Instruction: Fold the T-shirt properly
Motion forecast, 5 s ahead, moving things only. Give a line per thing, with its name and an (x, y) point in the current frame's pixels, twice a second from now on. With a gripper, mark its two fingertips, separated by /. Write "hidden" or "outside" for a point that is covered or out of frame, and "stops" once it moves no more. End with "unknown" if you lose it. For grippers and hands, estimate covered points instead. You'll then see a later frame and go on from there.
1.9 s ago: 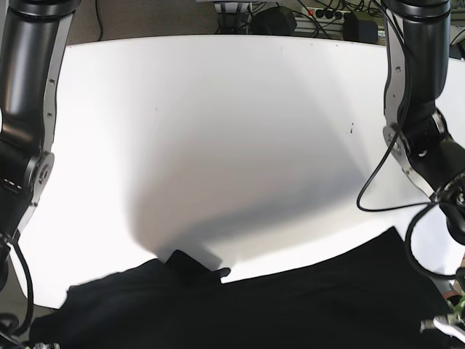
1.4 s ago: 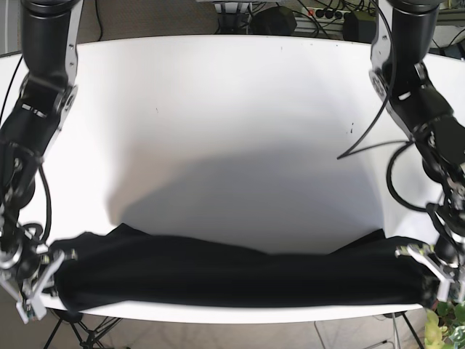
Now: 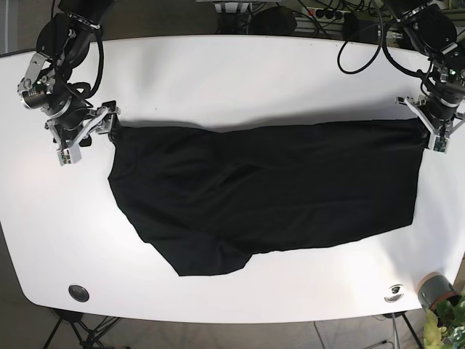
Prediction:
black T-shirt: (258, 188) (258, 187) (261, 179) (262, 163) (259, 141) (258, 135) stops
robot's left gripper: (424, 137)/(422, 137) (423, 137)/(421, 136) (422, 133)/(421, 132) (434, 112)/(433, 112) (436, 96)/(424, 93) (443, 95)/(418, 91) (447, 120)/(423, 119) (449, 128)/(425, 128) (449, 127)/(424, 127) (448, 125)/(424, 124) (457, 130)/(433, 131)
robot's right gripper: (118, 138)/(92, 141) (140, 138)/(111, 140) (137, 137)/(133, 137) (129, 109)/(126, 109) (117, 75)/(114, 76) (119, 79)/(97, 81) (115, 117)/(92, 119) (104, 154)/(85, 153) (119, 173)/(101, 171) (146, 175)/(128, 174) (141, 172)/(136, 172)

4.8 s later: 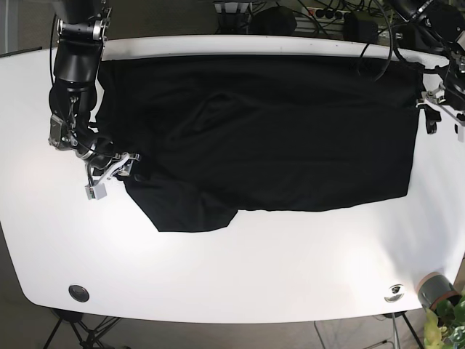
black T-shirt: (256, 135) (256, 135) (256, 135) (255, 135) (254, 133) (253, 131) (251, 129) (250, 165) (246, 238) (243, 297) (243, 279)
robot's left gripper: (456, 131)/(432, 132) (446, 144)/(423, 145) (427, 165)/(401, 169) (412, 177)/(387, 181) (400, 185)/(377, 186) (389, 177)/(388, 177) (387, 174)/(386, 174) (396, 218)/(394, 218) (412, 285)/(410, 285) outside (428, 339)/(427, 339)
robot's right gripper: (147, 175)/(130, 174) (140, 170)/(138, 170) (140, 170)/(138, 170) (140, 170)/(138, 170) (140, 170)/(139, 170) (140, 171)/(139, 171) (138, 172)/(137, 172) (113, 220)/(111, 220) (86, 290)/(84, 290) outside outside

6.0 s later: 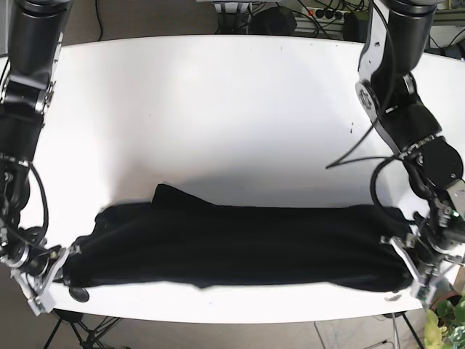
black T-shirt: (243, 244) (243, 216) (243, 189) (243, 161) (246, 151) (246, 151) (246, 166) (238, 198) (243, 240) (251, 280) (254, 309)
robot's left gripper: (406, 277)/(404, 277) (383, 201)/(381, 200) (389, 146)/(388, 145) (397, 107)/(396, 107) (404, 100)/(403, 100) (405, 101)/(403, 100) (397, 161)/(395, 161) (388, 232)/(387, 232) (407, 299)/(405, 299) outside outside
robot's right gripper: (75, 281)/(73, 282) (88, 214)/(86, 214) (97, 153)/(95, 154) (100, 102)/(98, 102) (100, 90)/(99, 90) (100, 90)/(99, 91) (93, 143)/(91, 143) (78, 214)/(77, 214) (69, 285)/(67, 285) outside outside

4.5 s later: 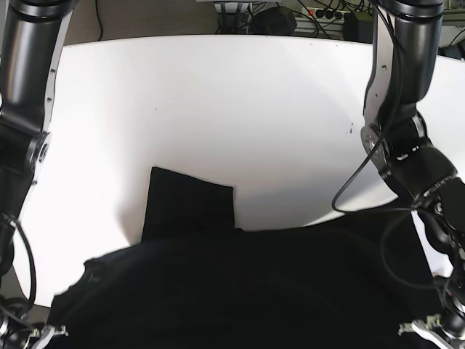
black T-shirt: (251, 280) (254, 309) (245, 293) (235, 261) (219, 208) (224, 182) (234, 168) (244, 154) (246, 148) stops
robot's left gripper: outside outside outside (415, 295)/(413, 295) (390, 210)/(389, 209) (393, 135)/(391, 134) (411, 94)/(410, 93) (416, 109)/(414, 108) (424, 104)/(405, 100) (446, 119)/(419, 119) (443, 102)/(421, 104)
robot's right gripper: outside outside outside (34, 280)/(32, 281) (41, 196)/(39, 196) (58, 140)/(56, 140) (74, 103)/(73, 103) (82, 112)/(80, 112) (93, 108)/(88, 108) (97, 106)/(68, 108) (99, 99)/(69, 103)

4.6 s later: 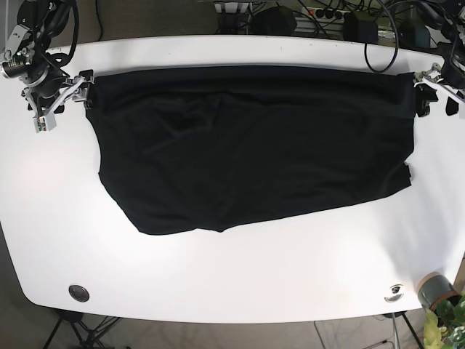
black T-shirt: (246, 145) (246, 145) (246, 145) (245, 143) (245, 133) (244, 128) stops
robot's left gripper: (447, 115)/(422, 116) (436, 100)/(412, 100) (420, 103)/(397, 99) (418, 92)/(404, 90) (422, 77)/(416, 77) (423, 77)/(417, 76) (442, 98)/(420, 94) (425, 101)/(403, 95) (416, 90)/(401, 87) stops
robot's right gripper: (94, 106)/(64, 109) (97, 95)/(67, 99) (113, 85)/(84, 88) (105, 90)/(94, 90) (102, 68)/(99, 69) (108, 64)/(90, 67) (117, 90)/(92, 93) (146, 118)/(123, 123) (156, 120)/(134, 124) (161, 118)/(141, 124) (155, 119)/(154, 120)

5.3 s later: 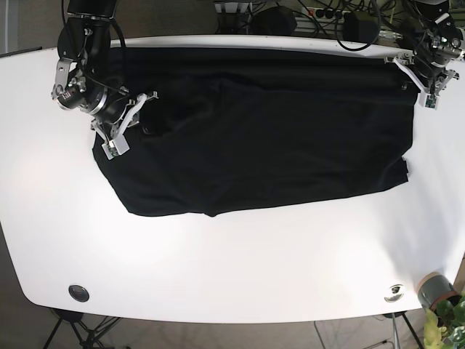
robot's left gripper: (416, 89)/(401, 86) (416, 89)/(401, 86) (414, 82)/(399, 79) (413, 81)/(399, 78) (414, 96)/(399, 93) (412, 93)/(397, 91) (407, 86)/(393, 85) (410, 79)/(396, 78) (422, 80)/(407, 78) (425, 110)/(409, 108) (427, 119)/(412, 117)
robot's right gripper: (154, 131)/(152, 132) (151, 148)/(149, 149) (147, 157)/(146, 157) (143, 150)/(116, 156) (116, 109)/(86, 115) (115, 94)/(93, 96) (111, 86)/(99, 88) (106, 79)/(103, 79) (109, 81)/(96, 83) (112, 126)/(88, 130) (104, 182)/(81, 182)

